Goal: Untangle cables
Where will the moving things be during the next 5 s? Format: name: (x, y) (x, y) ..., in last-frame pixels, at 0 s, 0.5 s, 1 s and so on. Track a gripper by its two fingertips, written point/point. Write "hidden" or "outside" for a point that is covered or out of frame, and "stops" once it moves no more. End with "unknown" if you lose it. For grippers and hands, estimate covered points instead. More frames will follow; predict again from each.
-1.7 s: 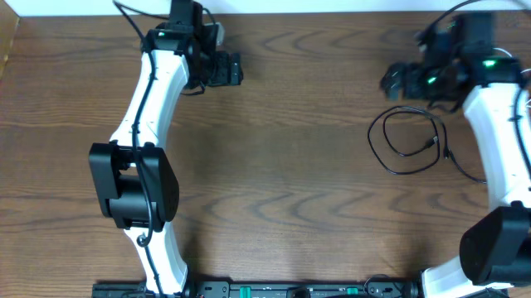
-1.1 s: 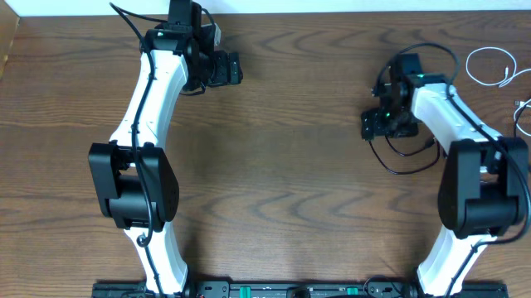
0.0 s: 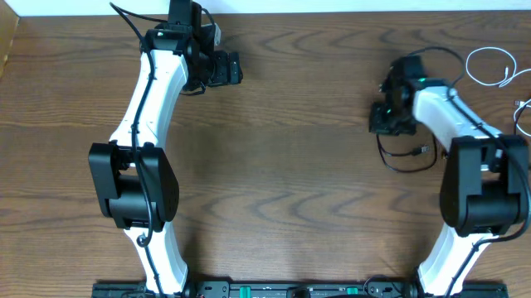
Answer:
black usb cable: (407, 138) (448, 97) hidden (507, 89) (507, 89) hidden hidden hidden (507, 89) stops
robot's left gripper: (207, 80)/(241, 76) (207, 80)/(241, 76) (208, 80)/(241, 76) (207, 80)/(241, 76) (163, 67)/(202, 59) (158, 80)/(198, 72) stops
robot's right gripper: (378, 127)/(378, 127) (475, 17)/(475, 17) outside outside (403, 41)/(447, 52) (345, 67)/(391, 65) (368, 110)/(419, 108) (368, 117)/(418, 109) (378, 130)/(429, 118) (398, 135)/(454, 128) (395, 158)/(446, 154)

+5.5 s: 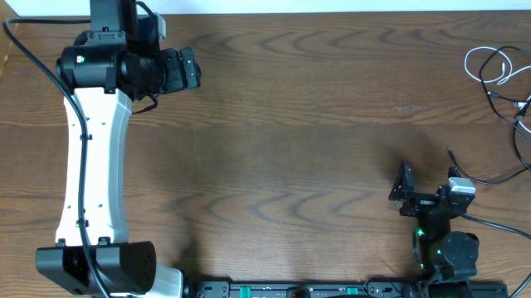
robot's left gripper: (158, 81)/(198, 72) (158, 81)/(199, 72) (158, 81)/(198, 72) (158, 81)/(198, 72) (153, 59)/(197, 57) (142, 121)/(190, 125) (154, 154)/(200, 161) (157, 164)/(201, 171) stops
robot's right gripper: (404, 163)/(448, 168) (392, 168)/(439, 164) (386, 171)/(434, 162) stops

